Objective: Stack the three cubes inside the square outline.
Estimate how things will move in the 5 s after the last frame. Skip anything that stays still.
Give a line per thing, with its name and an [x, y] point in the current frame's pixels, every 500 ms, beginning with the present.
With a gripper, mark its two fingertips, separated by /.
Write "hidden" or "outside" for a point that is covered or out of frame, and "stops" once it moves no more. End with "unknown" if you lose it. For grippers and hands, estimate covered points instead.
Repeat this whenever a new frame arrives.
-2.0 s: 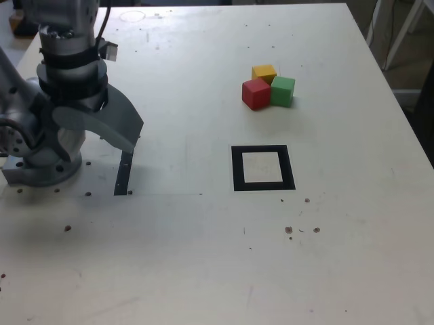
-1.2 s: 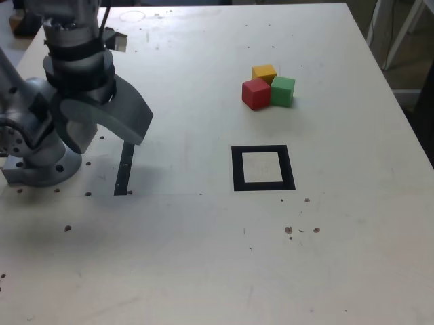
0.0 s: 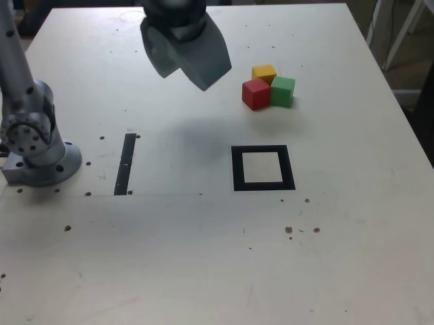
red cube: [256, 94] [256, 94] [256, 94] [256, 94] [256, 94] [256, 94] [256, 94] [255, 94] [249, 85] [243, 74] [222, 106]
gripper: [217, 104]/[175, 72] [236, 100]/[202, 66] [259, 102]/[227, 68] [257, 113]/[229, 80] [262, 121]/[237, 91] [266, 122]/[240, 92] [270, 119]/[244, 91] [260, 110]/[246, 94] [255, 106]/[245, 97] [249, 89]/[239, 80] [228, 120]/[214, 112]

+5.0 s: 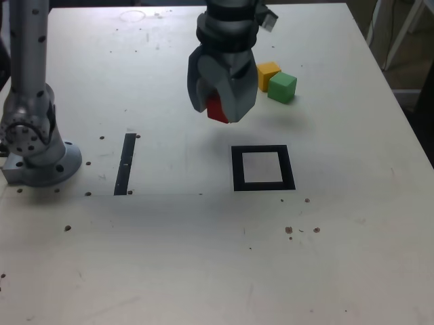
red cube: [222, 106] [231, 110] [239, 134] [255, 149] [260, 153] [263, 156] stops
gripper: [228, 120]/[214, 112] [238, 123]/[221, 118] [241, 143]/[222, 140] [260, 160]/[243, 158] [265, 165]/[245, 162] [284, 168]/[250, 163] [289, 151]/[233, 142] [300, 94]/[244, 91] [292, 54]/[242, 55] [293, 65]/[251, 65] [286, 77]/[248, 76]

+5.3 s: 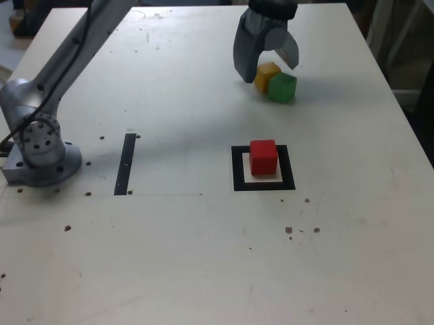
yellow cube: [268, 77] [265, 78] [263, 79] [248, 82] [233, 85] [218, 89] [233, 103] [248, 118] [260, 131] [261, 134] [263, 137]
gripper: [280, 80]/[250, 79] [274, 81]/[251, 80] [267, 82]/[253, 81] [268, 54]/[252, 54] [251, 73]/[232, 69] [228, 97]/[208, 90] [257, 122]/[236, 115] [266, 132]/[246, 125] [270, 137]/[250, 130] [275, 145]/[251, 136] [302, 153]/[249, 133]

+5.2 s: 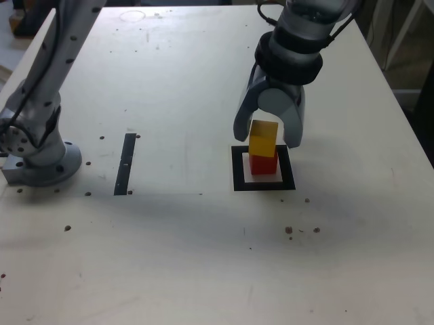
green cube: hidden [281, 89] [281, 89] [281, 89] [281, 89] [279, 89] [274, 88] [271, 85] [268, 84] [263, 87] [258, 90]
gripper: [302, 152]/[246, 131] [296, 104]/[239, 83] [305, 70]/[254, 51] [308, 92]/[261, 71] [304, 109]/[261, 89] [293, 108]/[262, 93] [280, 98]/[262, 90] [280, 98]/[262, 90] [287, 71]/[267, 63] [288, 77]/[268, 71] [273, 101]/[252, 94]

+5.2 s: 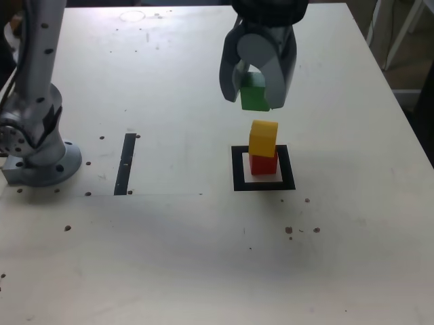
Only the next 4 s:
green cube: [256, 91] [252, 102] [256, 107] [262, 113] [266, 118] stops
gripper: [268, 104]/[246, 97] [262, 113]/[241, 106] [267, 119]/[246, 111] [281, 129]/[252, 119] [288, 133]/[254, 120] [309, 131]/[250, 108] [289, 102]/[223, 83] [203, 113]/[143, 90] [161, 150]/[101, 129]

